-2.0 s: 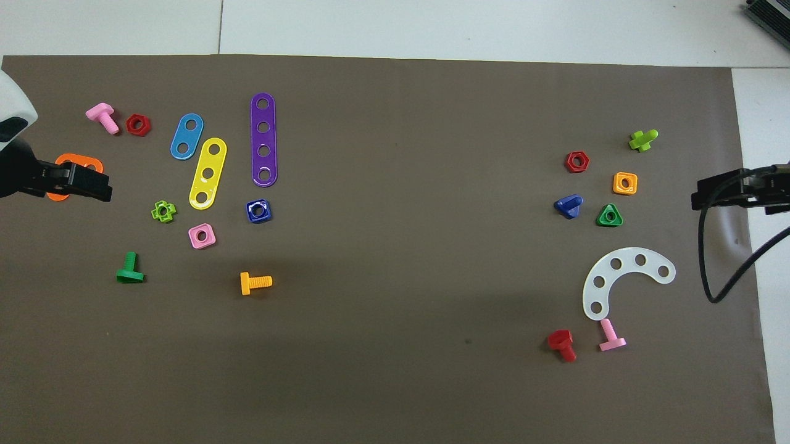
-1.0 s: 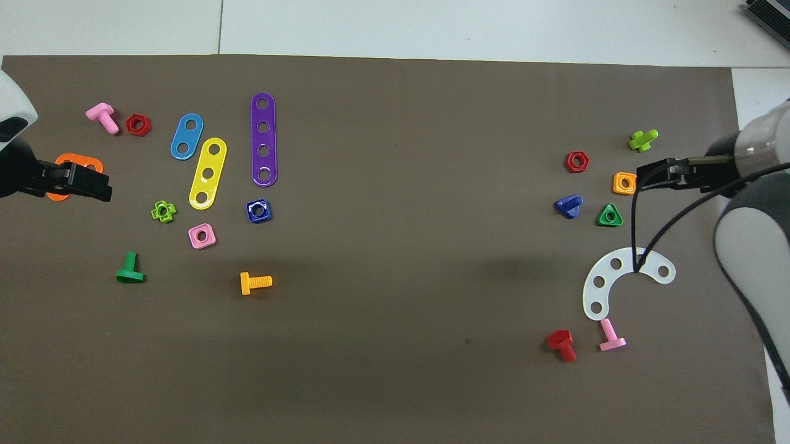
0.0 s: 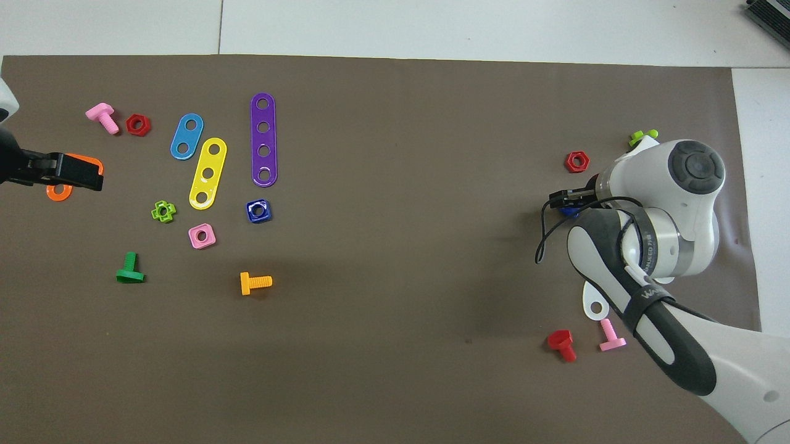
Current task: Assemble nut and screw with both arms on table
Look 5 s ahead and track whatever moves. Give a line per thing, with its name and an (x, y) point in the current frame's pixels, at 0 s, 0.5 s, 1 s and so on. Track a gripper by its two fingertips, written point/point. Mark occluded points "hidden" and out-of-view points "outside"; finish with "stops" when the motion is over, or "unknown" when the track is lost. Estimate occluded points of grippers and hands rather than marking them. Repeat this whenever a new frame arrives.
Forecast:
blue triangular-head screw: (568, 206) (568, 206) (568, 206) (568, 206) (566, 203) (525, 195) hidden hidden hidden (383, 218) (383, 218)
robot's left gripper: (94, 181)/(28, 177) (71, 184)/(0, 180) (76, 193)/(6, 189) (74, 188)/(4, 184) (76, 191)/(7, 187) (72, 193)/(3, 189) (71, 196)/(3, 194) (81, 211)/(14, 208) (87, 214)/(21, 214) (99, 216)/(33, 215) (179, 212)/(117, 218)
robot's right gripper: (597, 201)/(558, 203) (585, 203)/(561, 204) (584, 204)/(560, 206) (576, 204)/(567, 204) (574, 201)/(566, 202) (525, 175)/(516, 175) (398, 202)/(389, 201) (383, 210)/(374, 209) (394, 217)/(373, 215) (462, 173)/(412, 162) (636, 153)/(576, 138)

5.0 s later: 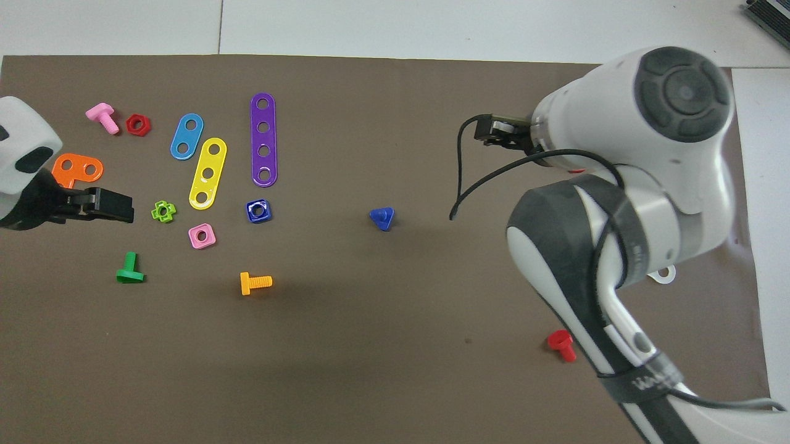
blue square nut: (258, 211) (258, 211) (258, 211) (258, 211) (258, 211) (258, 211) (258, 211) (275, 206) (297, 200) hidden hidden
robot's left gripper: (188, 212)/(127, 219) (264, 206)/(215, 216) (277, 212)/(236, 222) (276, 209)/(240, 219) (274, 209)/(243, 217) (271, 210)/(245, 217) (269, 210)/(248, 216) (268, 204)/(247, 209) (306, 197)/(285, 203) (362, 199)/(339, 205) (385, 204)/(363, 209)
robot's right gripper: (653, 156)/(592, 142) (784, 201)/(713, 189) (777, 206)/(706, 196) stops

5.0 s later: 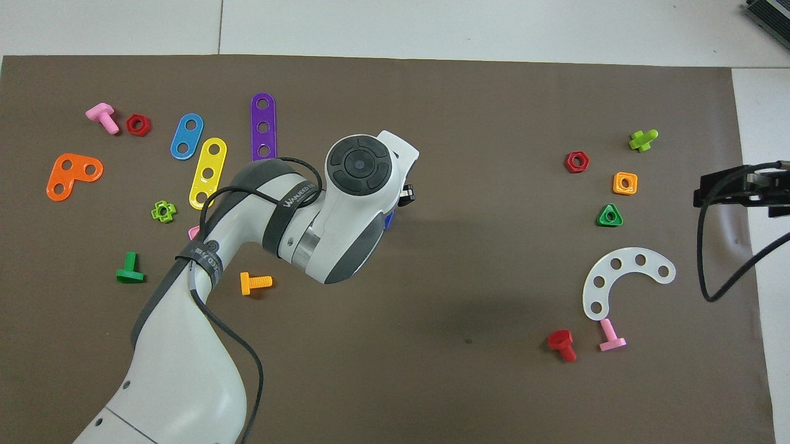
robot's left gripper: (386, 203)/(364, 208) (391, 206)/(369, 211) (391, 209)/(369, 213) (392, 210)/(371, 215) (392, 214)/(371, 219) (394, 213)/(371, 218) (400, 211)/(365, 218) (348, 180)/(309, 189) (210, 186)/(162, 185) (146, 199)/(80, 196) (135, 189)/(66, 187)

